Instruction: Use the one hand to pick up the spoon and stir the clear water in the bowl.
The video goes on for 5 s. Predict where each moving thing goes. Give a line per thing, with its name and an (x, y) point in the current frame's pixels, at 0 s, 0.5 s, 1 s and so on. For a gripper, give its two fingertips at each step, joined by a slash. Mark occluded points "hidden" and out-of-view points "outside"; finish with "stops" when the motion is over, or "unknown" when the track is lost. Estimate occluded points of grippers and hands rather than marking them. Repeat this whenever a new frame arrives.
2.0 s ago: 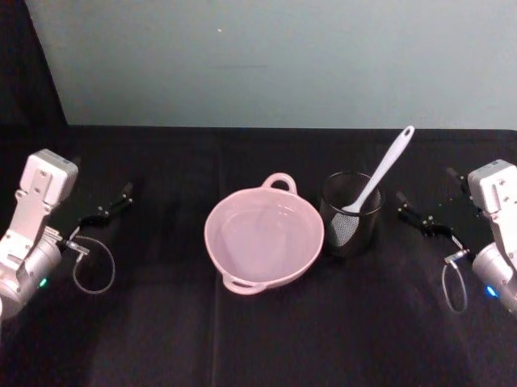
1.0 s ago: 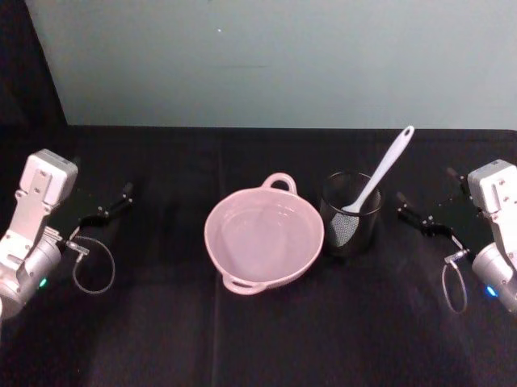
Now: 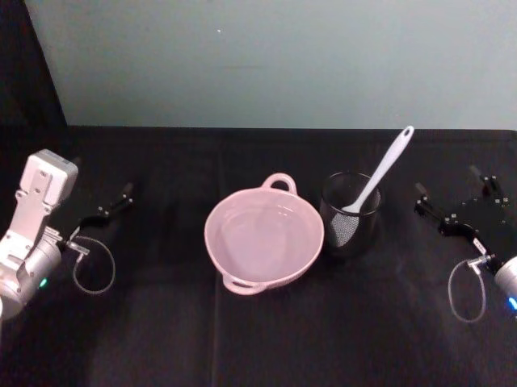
white spatula spoon: (372, 187) (372, 187) (372, 187) (372, 187) (372, 187) (374, 175) (372, 146) (366, 116) (345, 111) (315, 120) (285, 138)
robot's right gripper: (417, 189)/(468, 171) (399, 157)/(441, 153) (386, 137)/(416, 147) (385, 138)/(405, 147) (393, 139)/(400, 142) (396, 131)/(400, 133) (388, 91)/(394, 90) (370, 51)/(376, 49) (369, 49)/(376, 47) (362, 53)/(368, 51) (249, 89)/(255, 85)

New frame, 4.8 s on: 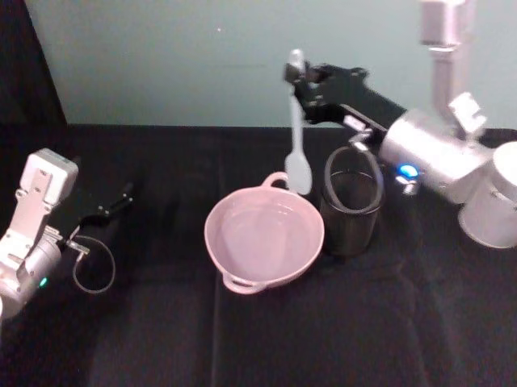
white spatula spoon: (297, 125) (267, 158) (242, 186) (248, 175) (272, 172) (267, 186) (237, 182) (254, 166) (283, 178) (252, 194) (225, 181)
robot's right gripper: (286, 73)/(292, 70) (228, 110)/(233, 106) (233, 144)/(238, 140) (230, 130)/(235, 126) (269, 124)/(275, 120) (262, 143)/(267, 140) (221, 139)/(226, 135) (240, 118)/(245, 115) (282, 131)/(287, 128) (242, 150)/(248, 146) (211, 135)/(216, 132)

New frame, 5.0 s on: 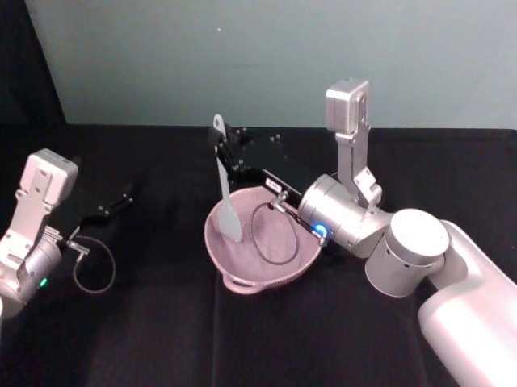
white spatula spoon: (225, 181) (261, 169) (280, 178) (256, 193) (242, 185) (255, 171) (281, 177) (256, 182) (231, 187) (244, 173) (284, 174)
robot's right gripper: (211, 135)/(216, 132) (248, 115)/(254, 112) (282, 131)/(288, 128) (249, 149)/(255, 145) (218, 138)/(224, 135) (244, 121)/(250, 118) (282, 134)/(287, 131) (251, 153)/(257, 150) (213, 146)/(218, 142) (233, 127)/(238, 124) (276, 128)/(281, 125)

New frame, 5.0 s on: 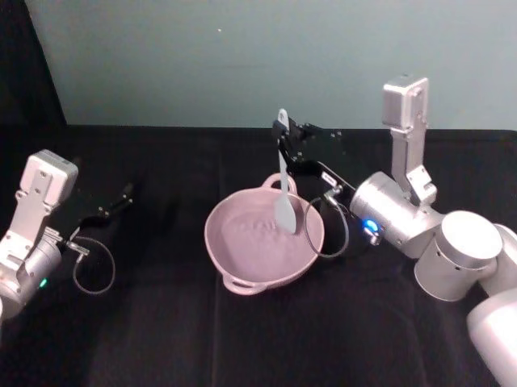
white spatula spoon: (284, 174) (255, 189) (232, 191) (238, 175) (267, 174) (278, 187) (251, 185) (235, 180) (257, 173) (251, 187) (246, 202)
robot's right gripper: (276, 128)/(281, 125) (257, 146)/(262, 143) (211, 148)/(216, 144) (216, 126)/(222, 123) (266, 126)/(272, 123) (267, 144)/(273, 141) (226, 152)/(232, 149) (217, 133)/(223, 130) (253, 126)/(258, 122) (266, 139)/(272, 136) (229, 156)/(234, 152)

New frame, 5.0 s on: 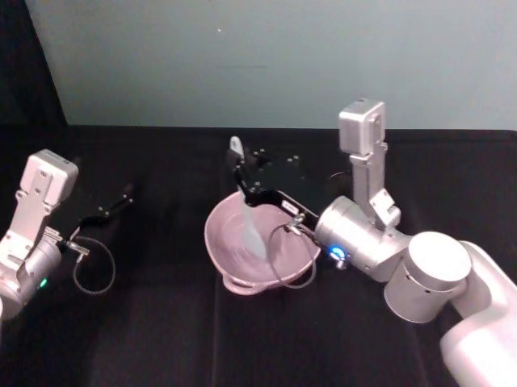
white spatula spoon: (246, 202) (244, 179) (278, 147) (347, 130) (371, 154) (371, 176) (373, 189) stops
robot's right gripper: (229, 156)/(234, 152) (212, 139)/(217, 135) (264, 93)/(270, 90) (361, 69)/(368, 67) (377, 113)/(383, 112) (390, 133)/(395, 134) (394, 132)/(409, 136) (387, 137)/(418, 145) (418, 123)/(459, 132) (438, 193)/(486, 190) (420, 228)/(464, 223)

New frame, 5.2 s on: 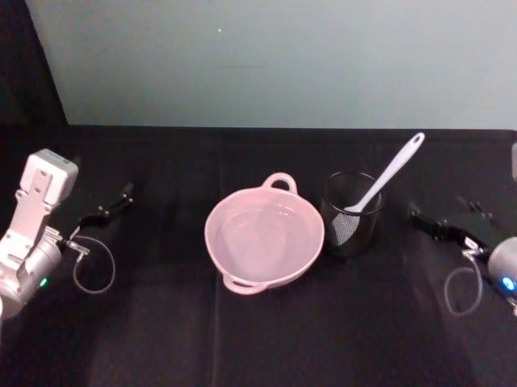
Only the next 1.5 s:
robot's right gripper: (410, 212)/(454, 204) (397, 181)/(442, 167) (400, 193)/(445, 180) (400, 192)/(446, 179)

